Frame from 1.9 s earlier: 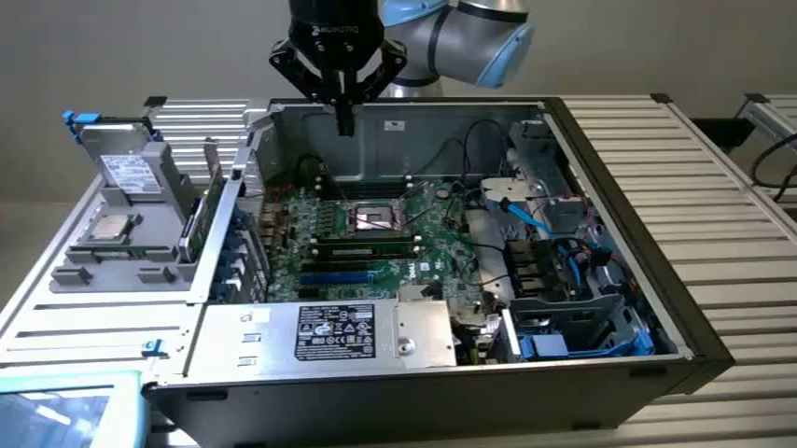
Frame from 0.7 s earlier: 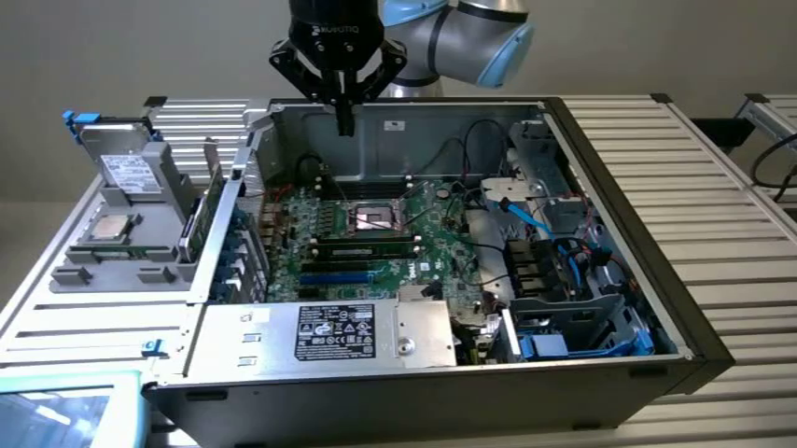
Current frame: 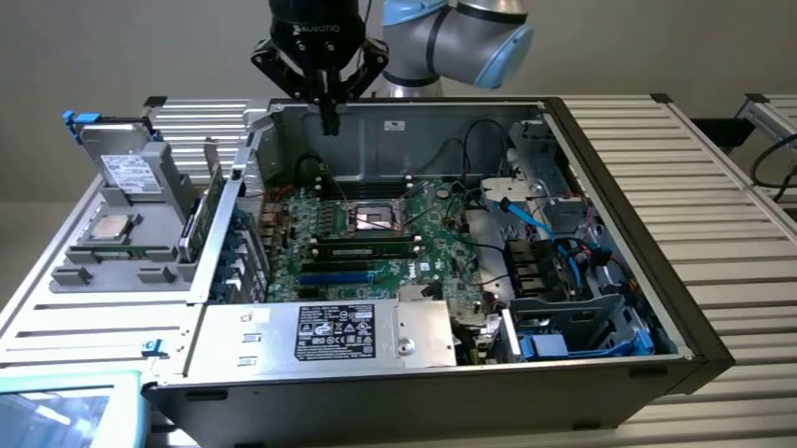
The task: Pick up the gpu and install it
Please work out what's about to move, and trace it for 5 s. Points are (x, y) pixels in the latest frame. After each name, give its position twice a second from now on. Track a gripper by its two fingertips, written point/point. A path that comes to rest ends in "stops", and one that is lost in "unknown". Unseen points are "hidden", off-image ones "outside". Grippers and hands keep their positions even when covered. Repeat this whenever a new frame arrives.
gripper: (331, 128)/(328, 128) (312, 127)/(306, 127) (300, 127)/(278, 126) (280, 126)/(258, 126) (261, 127)/(240, 126) (243, 128)/(222, 128) (226, 131)/(205, 131) (210, 134)/(189, 134) (193, 137)/(173, 136) (191, 137)/(164, 137) (186, 140)/(159, 139)

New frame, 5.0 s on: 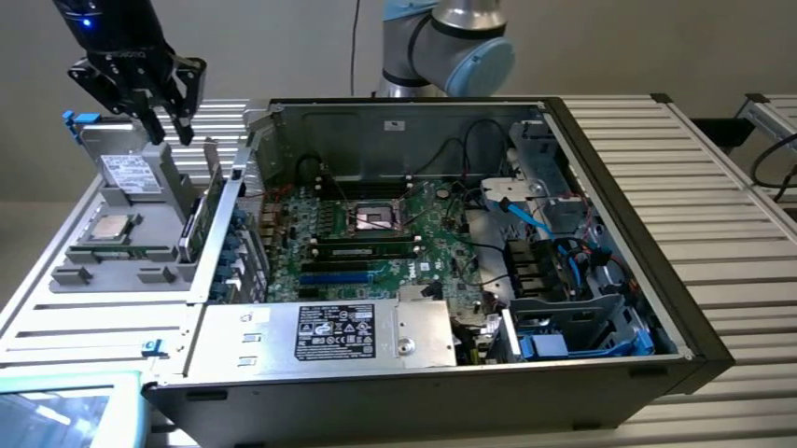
gripper: (186, 140)/(159, 139) (182, 152)/(155, 152) (182, 166)/(154, 165) (187, 171)/(160, 171) (194, 177)/(167, 177) (198, 183)/(172, 182) (200, 188)/(174, 187) (201, 193)/(175, 192) stops

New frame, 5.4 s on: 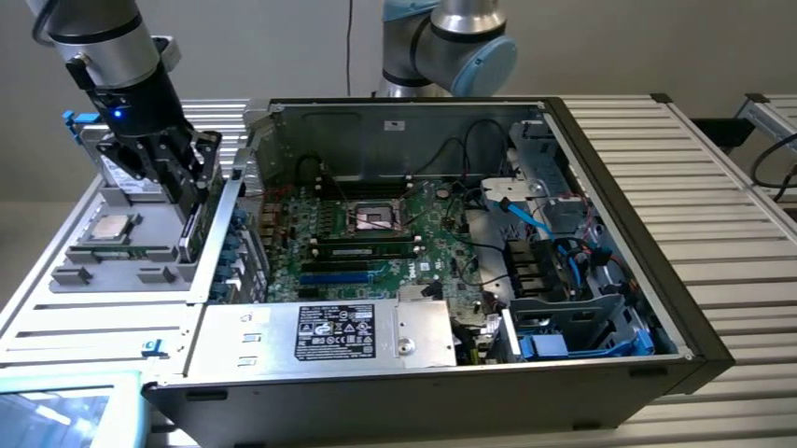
gripper: (202, 198)/(177, 198) (203, 200)/(178, 200) (205, 205)/(181, 205) (208, 209)/(183, 209) (209, 213)/(185, 213) (210, 214)/(186, 214) (209, 214)/(186, 214) (207, 215)/(189, 214) stops

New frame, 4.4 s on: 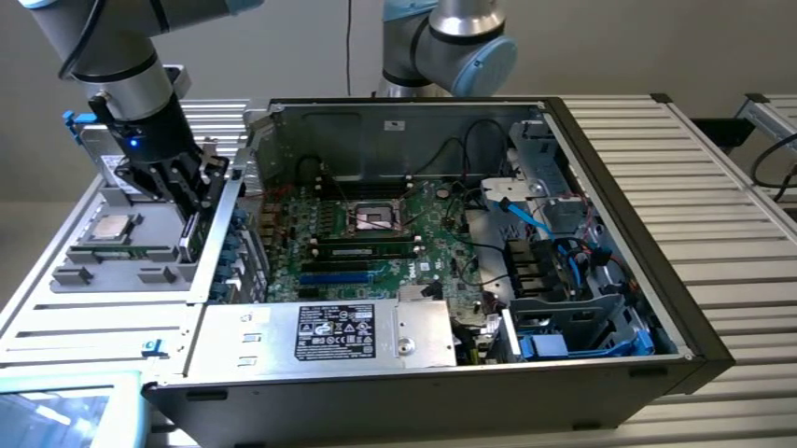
green graphics card: (201, 218) (201, 218) (202, 217) (203, 215) (203, 215) (203, 214) (203, 214) (203, 214) (203, 214) (201, 209) (198, 200)
gripper: (207, 216)/(191, 216) (206, 216)/(192, 216) (206, 215)/(192, 215) (207, 212)/(193, 212) (206, 211)/(193, 211) (206, 211)/(192, 210) (205, 210)/(192, 210) (205, 210)/(192, 210) (205, 210)/(192, 210) (204, 207)/(191, 206) (200, 197)/(186, 197)

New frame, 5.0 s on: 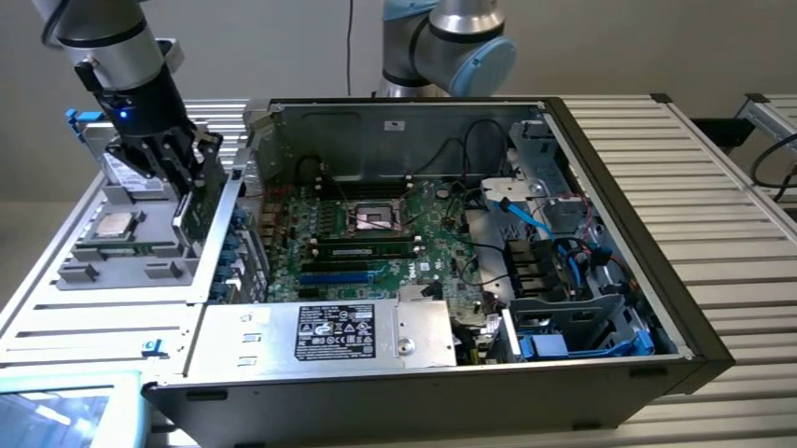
green graphics card: (198, 200) (194, 190) (190, 177) (184, 163) (179, 150) (174, 137) (170, 124) (164, 111) (158, 97) (152, 81) (146, 66)
gripper: (200, 197)/(186, 197) (195, 185)/(181, 185) (191, 173)/(177, 173) (185, 159)/(170, 159) (179, 145)/(164, 145) (175, 132)/(160, 133) (169, 119)/(154, 119) (164, 106)/(148, 106) (159, 92)/(142, 92) (152, 75)/(135, 76) (143, 55)/(126, 55)

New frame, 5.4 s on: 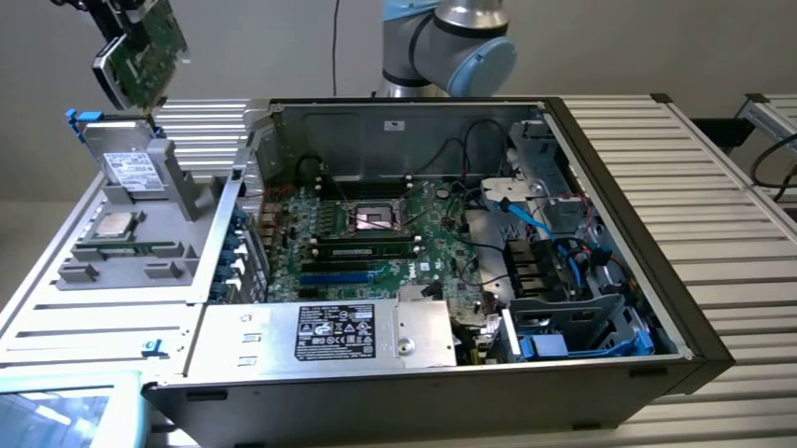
green graphics card: (141, 53) (139, 53) (137, 52) (135, 51) (134, 51) (133, 51) (132, 50) (130, 49) (127, 48) stops

